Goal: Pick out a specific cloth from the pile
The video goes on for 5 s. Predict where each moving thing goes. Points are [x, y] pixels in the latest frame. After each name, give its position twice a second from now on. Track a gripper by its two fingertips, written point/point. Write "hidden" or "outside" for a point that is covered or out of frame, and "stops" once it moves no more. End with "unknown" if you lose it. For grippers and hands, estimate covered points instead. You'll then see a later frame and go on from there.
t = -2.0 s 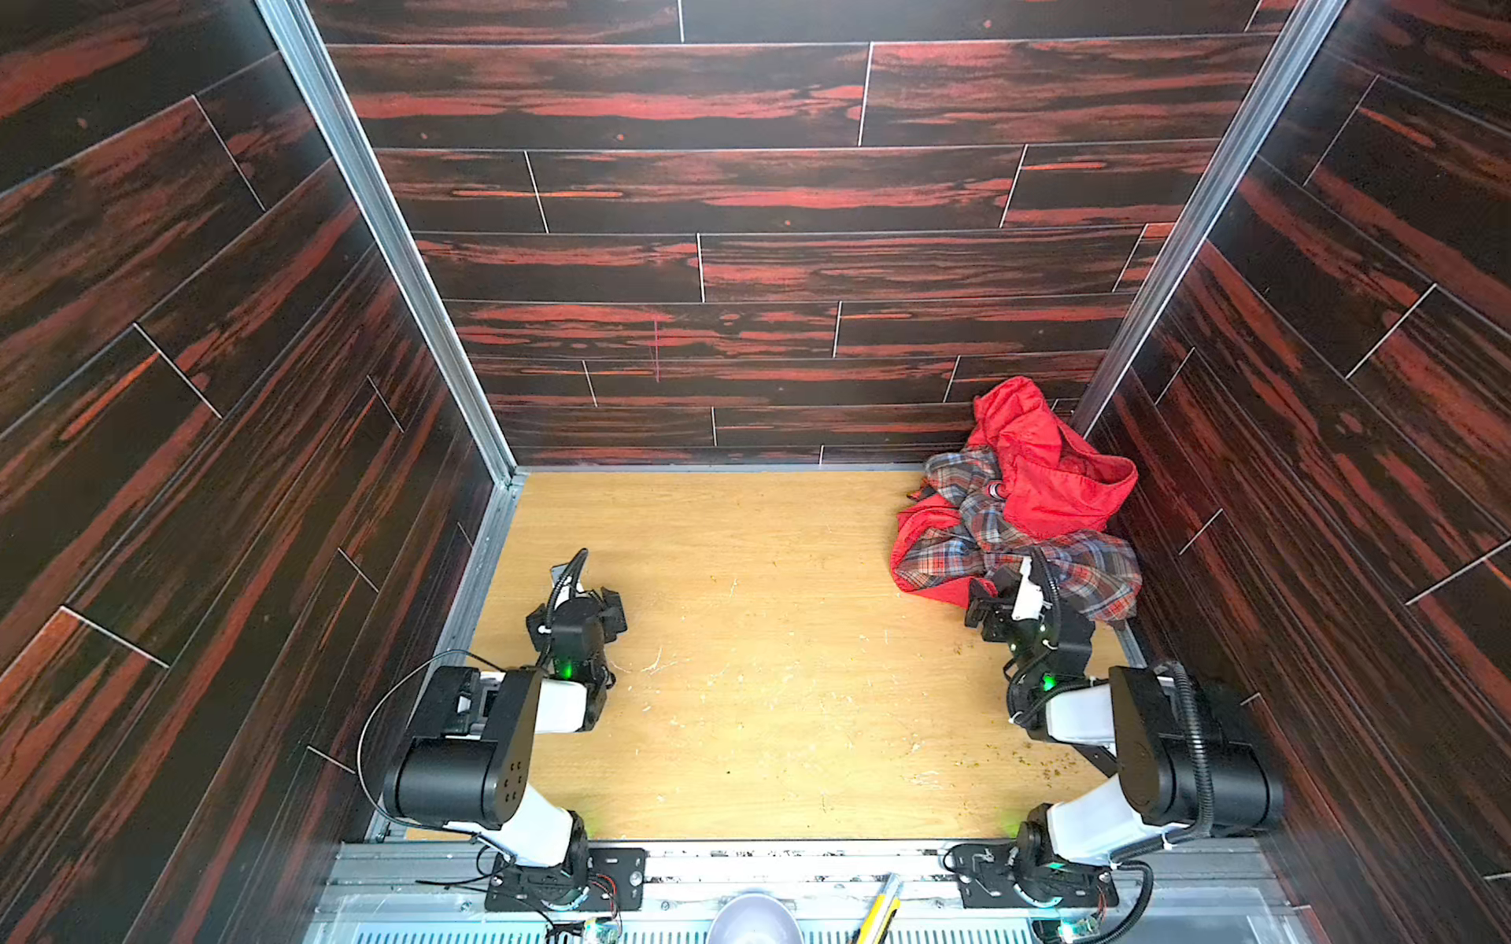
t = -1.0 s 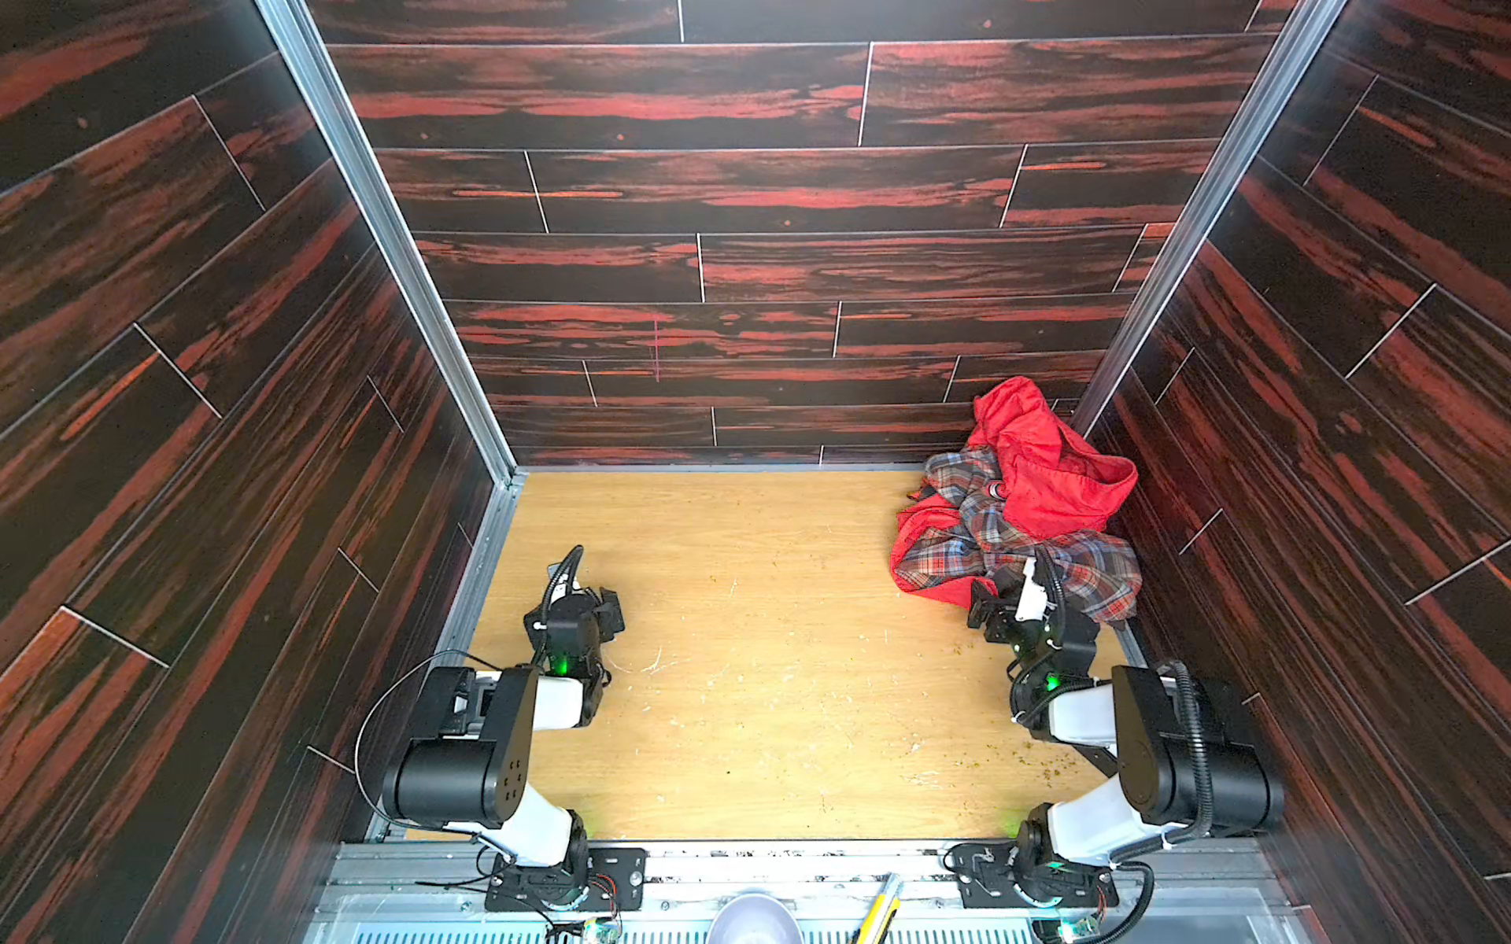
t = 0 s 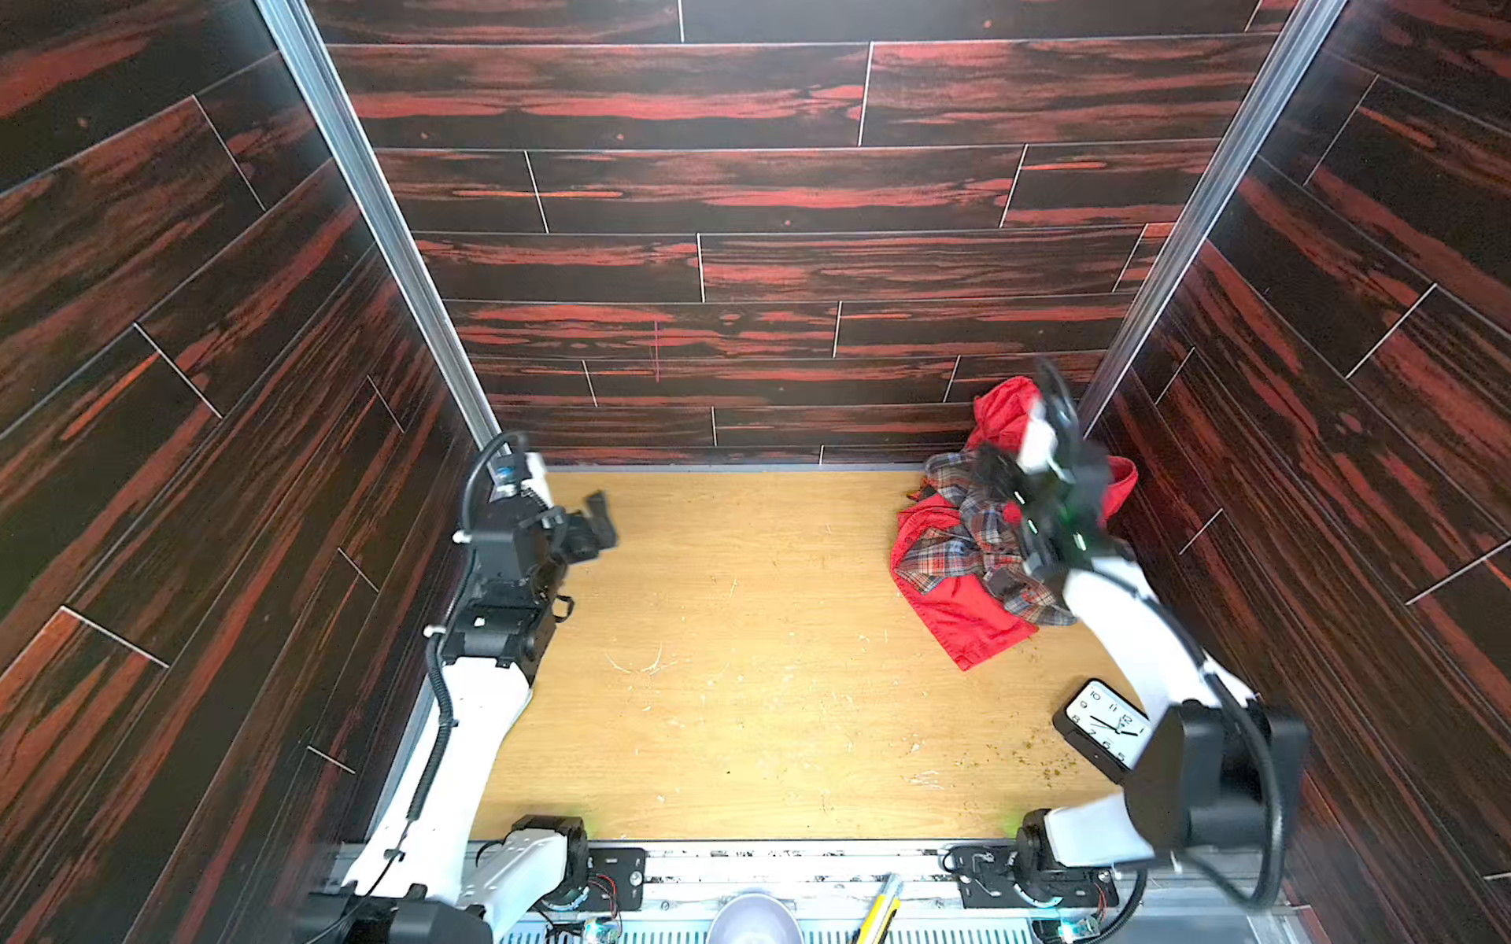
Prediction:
left gripper: [562, 514]/[602, 500] [719, 542]/[725, 583] [751, 544]/[754, 587] [748, 544]/[750, 587] [745, 547]/[749, 590] [743, 550]/[748, 593] stops
right gripper: [977, 463]/[1010, 465] [910, 479]/[937, 488] [893, 491]/[919, 500] [883, 501]/[908, 510] [890, 495]/[913, 503] [892, 488]/[916, 495] [892, 487]/[916, 492] [891, 493]/[915, 498] [892, 505]/[913, 508] [897, 506]/[910, 509] [910, 480]/[920, 482]

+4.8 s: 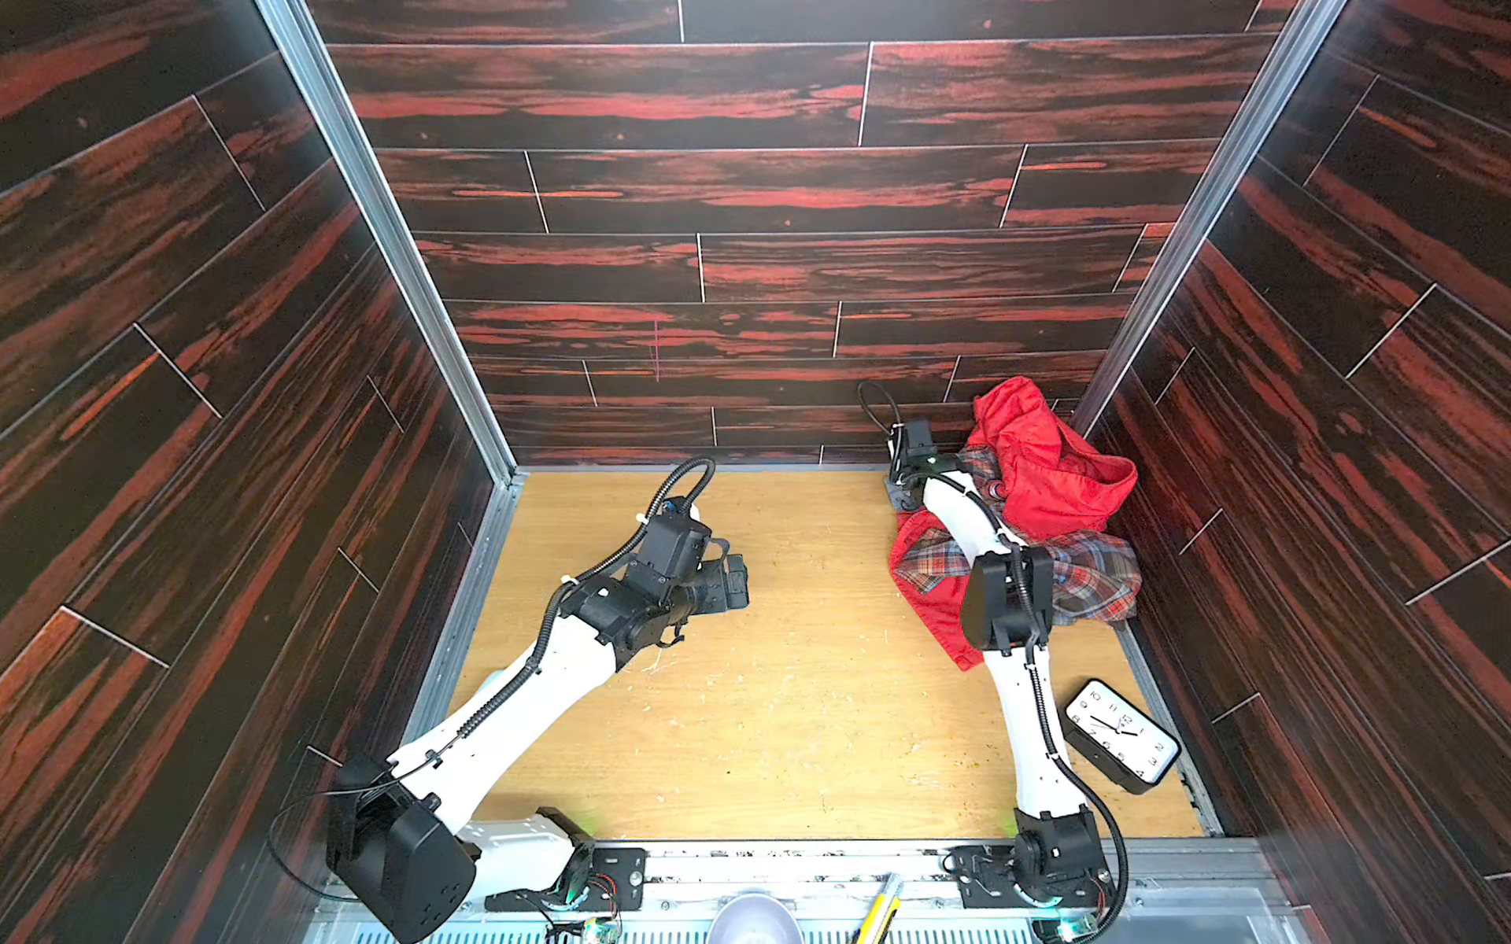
red and black checked shirt: hidden [928, 474] [974, 417] [1020, 392] [886, 446] [786, 521] [780, 560] [784, 559] [781, 554] [748, 517] [615, 401]
left gripper: [739, 559]/[744, 602] [744, 559]/[748, 604] [747, 564]/[750, 607] [741, 568]/[743, 612] [702, 584]/[705, 630] [695, 592]/[697, 641] [740, 581]/[757, 609] [772, 573]/[800, 583] [769, 563]/[788, 569] [740, 507]/[749, 510] [628, 324]/[637, 328]
right gripper: [899, 503]/[909, 505] [923, 453]/[933, 455] [1065, 288]/[1074, 292] [1164, 157]/[1173, 162] [885, 252]/[891, 260] [752, 413]/[758, 428] [841, 527]/[844, 552] [886, 569]/[899, 602] [879, 565]/[897, 602] [874, 558]/[896, 598] [877, 552]/[899, 592]

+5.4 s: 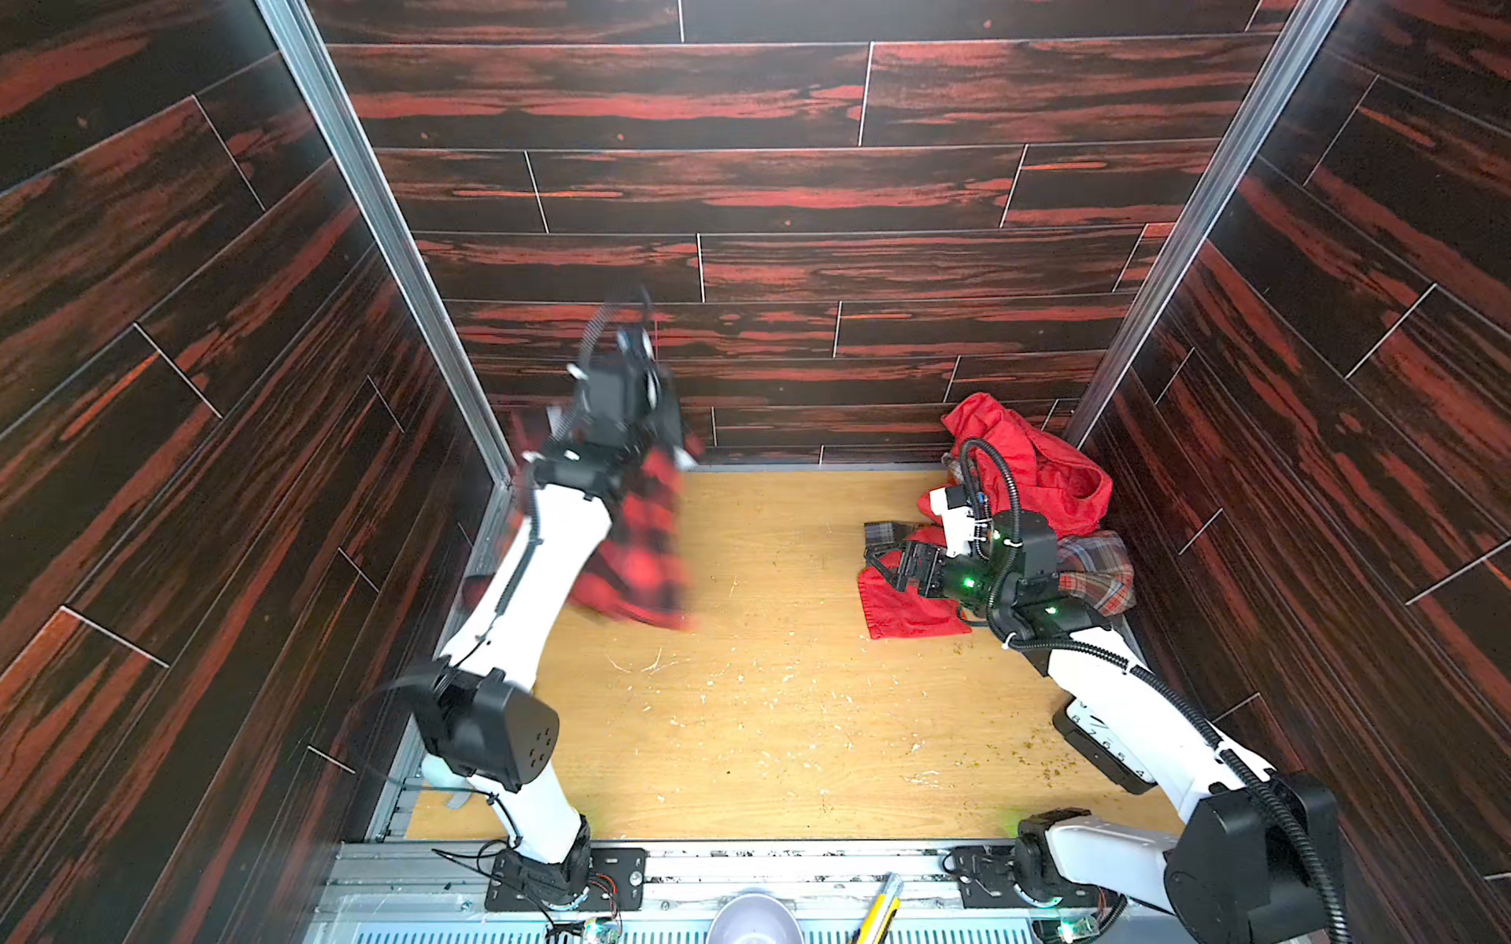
red and black checked shirt: [607, 526] [658, 556] [665, 576] [659, 595] [655, 594] [653, 592] [652, 592] [652, 592] [664, 591] [687, 600] [708, 613]
left gripper: [666, 441]/[675, 444] [658, 501]/[667, 504] [652, 532]/[669, 535] [642, 554]/[672, 553] [581, 579]/[610, 567] [515, 603]/[539, 579] [508, 592]/[533, 567] [518, 584]/[526, 575] [575, 544]/[583, 539] [649, 549]/[659, 548] [703, 591]/[716, 592]
right gripper: [871, 552]/[895, 592] [867, 552]/[892, 592] [862, 553]/[889, 592] [856, 556]/[884, 593] [808, 571]/[836, 610] [734, 600]/[764, 639] [716, 626]/[763, 652] [722, 632]/[765, 654] [747, 614]/[781, 642] [770, 609]/[795, 638] [782, 618]/[802, 646]

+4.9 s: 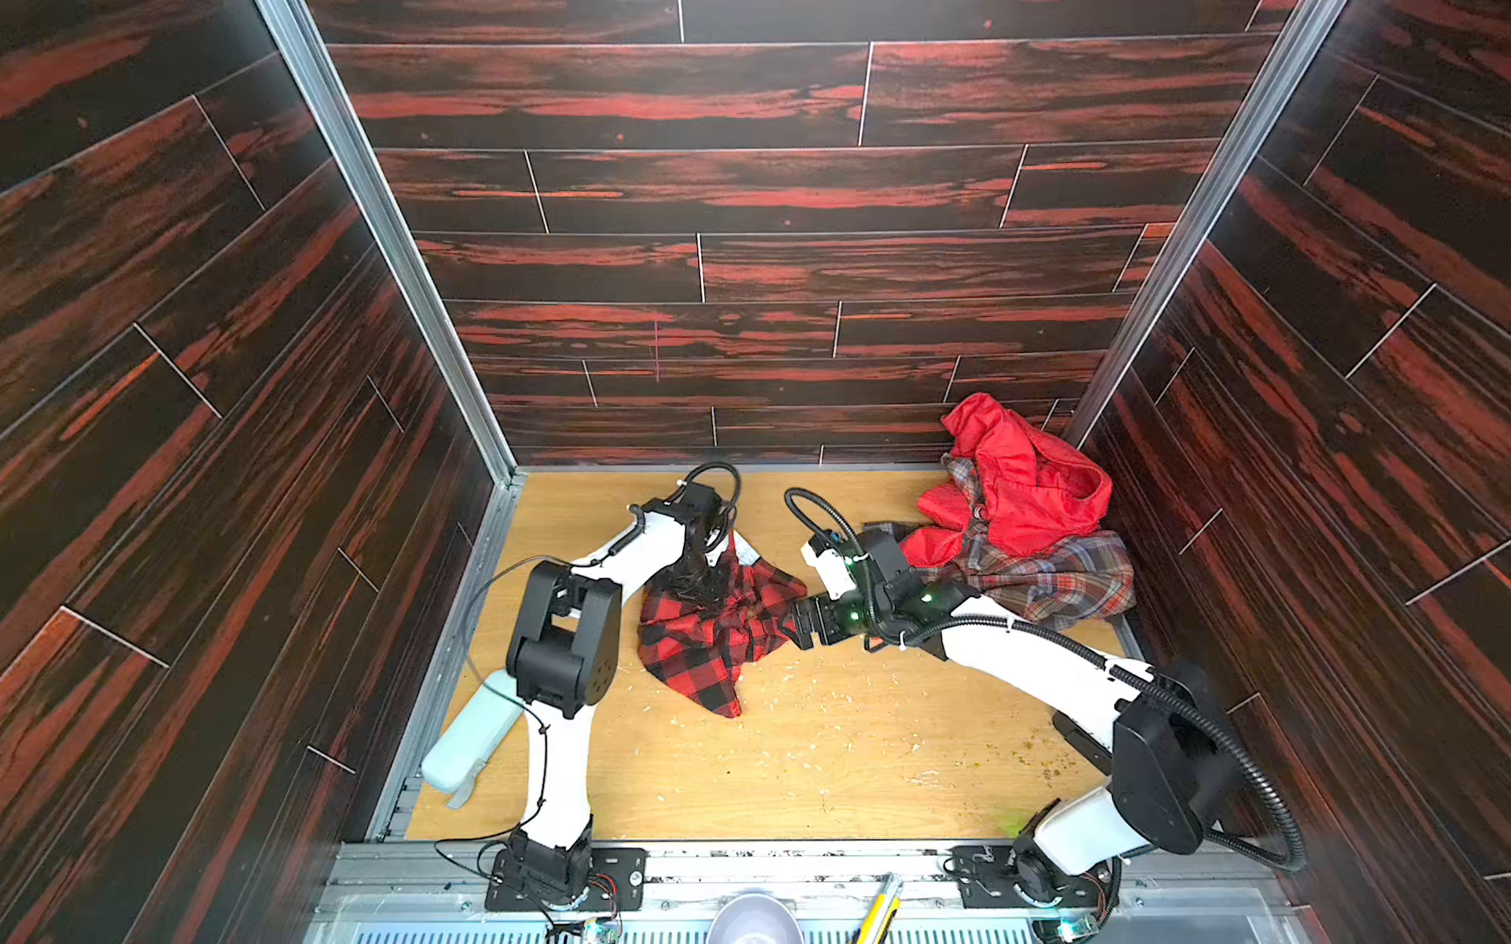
red and black checked shirt: [708, 614] [704, 607] [704, 604] [705, 595] [706, 588] [706, 588] [706, 588] [714, 583] [720, 572] stops
left gripper: [704, 592]/[713, 592] [701, 585]/[732, 588] [670, 604]/[704, 614] [677, 653]/[711, 666] [684, 693]/[720, 709] [692, 700]/[732, 712] [702, 703]/[720, 709] [713, 615]/[722, 615] [725, 539]/[734, 539] [714, 535]/[734, 535] [713, 562]/[741, 565]
right gripper: [781, 618]/[800, 647] [789, 616]/[810, 644] [803, 618]/[829, 649] [807, 616]/[831, 646] [810, 614]/[834, 644] [812, 614]/[835, 644] [816, 612]/[840, 640] [817, 611]/[841, 640] [817, 611]/[842, 640] [818, 613]/[844, 641] [829, 617]/[854, 645]

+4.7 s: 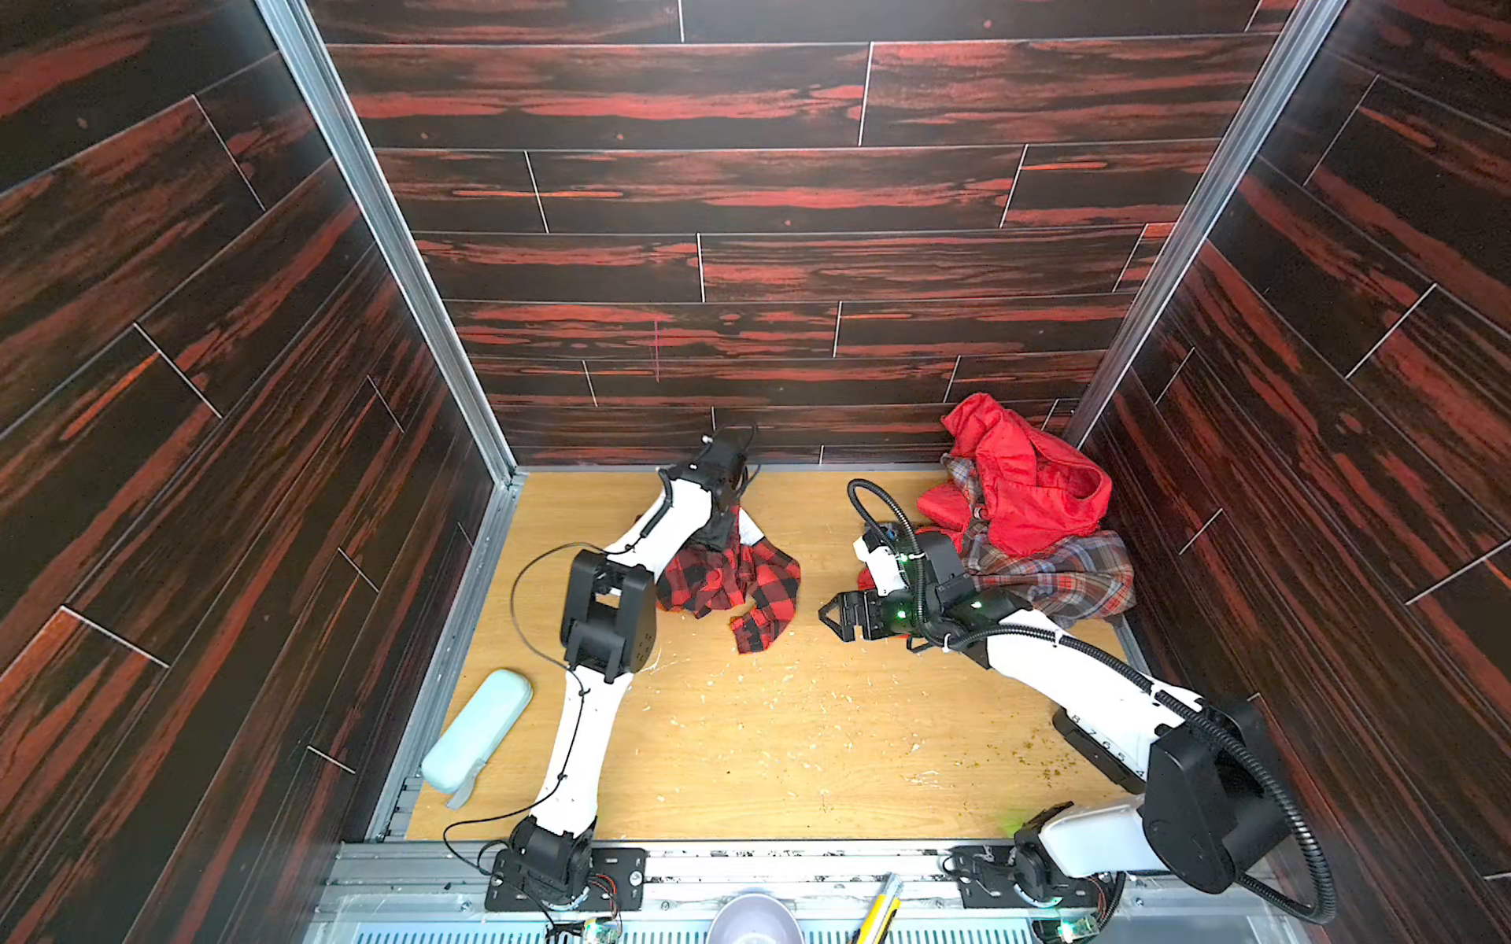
red and black checked shirt: [720, 566] [715, 561] [709, 555] [708, 555] [709, 551] [705, 545] [695, 552] [695, 553] [696, 555] [646, 551] [616, 532]
left gripper: [706, 540]/[732, 540] [716, 573]/[745, 578] [767, 632]/[795, 648] [775, 639]/[794, 648] [777, 601]/[788, 605] [729, 502]/[739, 505] [678, 529]/[694, 531] [688, 533]/[712, 536] [703, 536]/[733, 538] [649, 542]/[682, 541] [614, 520]/[647, 518]
right gripper: [819, 614]/[845, 642] [835, 619]/[859, 647] [847, 638]/[875, 672] [852, 642]/[883, 682] [853, 640]/[886, 682] [848, 630]/[883, 673] [848, 630]/[881, 673] [844, 627]/[878, 669] [841, 623]/[876, 666] [838, 618]/[876, 658] [838, 612]/[876, 652]

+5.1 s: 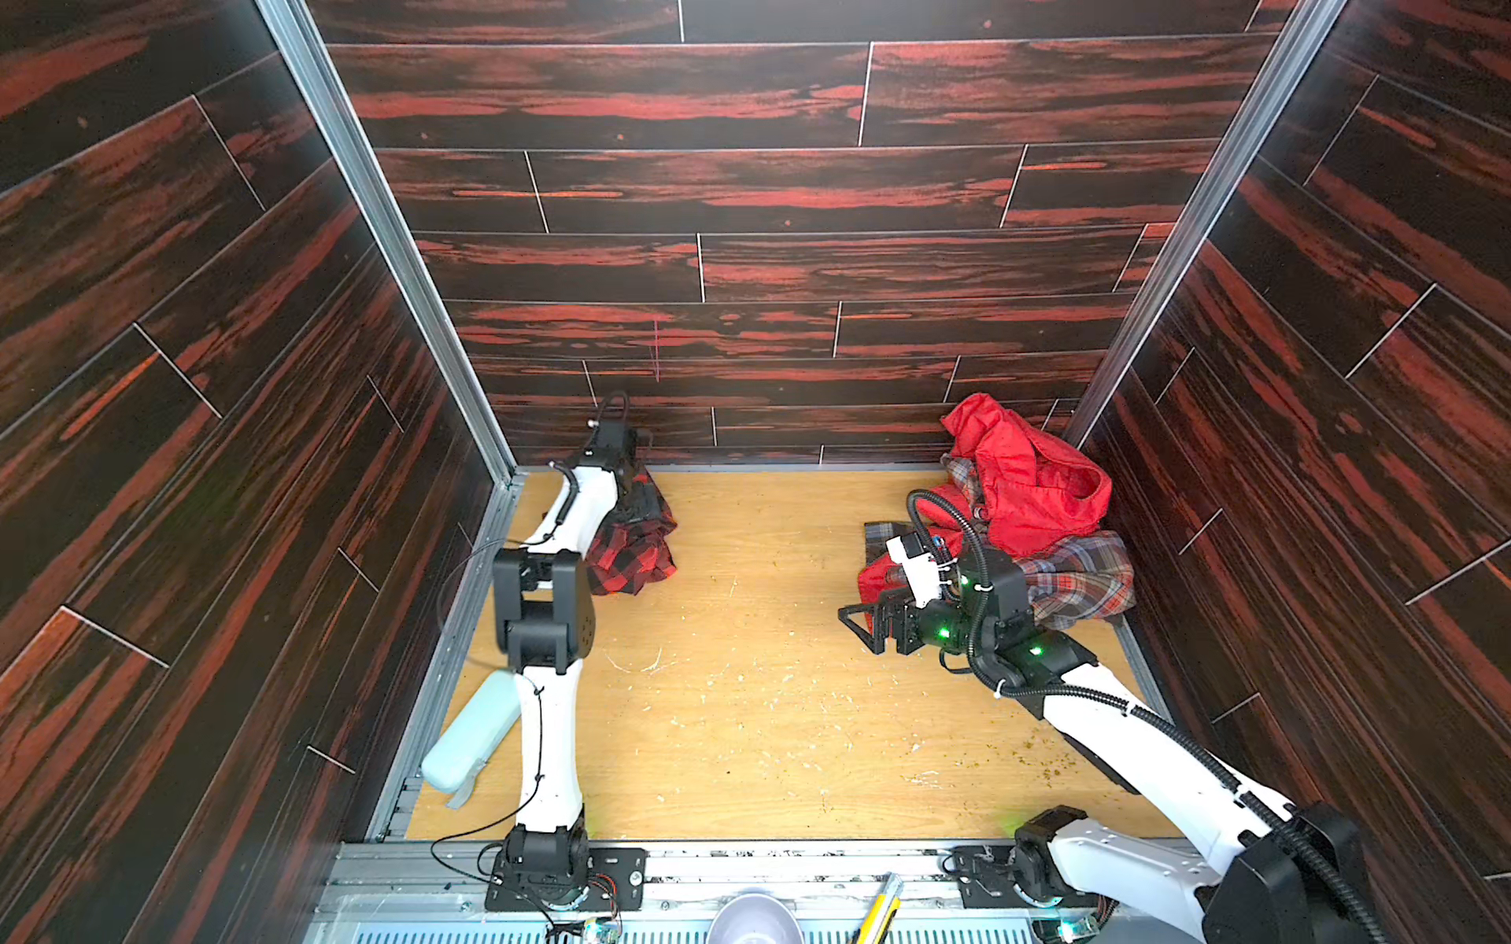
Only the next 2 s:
left gripper: [612, 517]/[645, 514] [534, 566]/[590, 562] [526, 623]/[604, 607] [537, 613]/[609, 598] [541, 609]/[612, 595]
right gripper: [838, 611]/[876, 651] [890, 573]/[916, 611] [977, 607]/[992, 647] [974, 601]/[1007, 616] [980, 592]/[1022, 597]

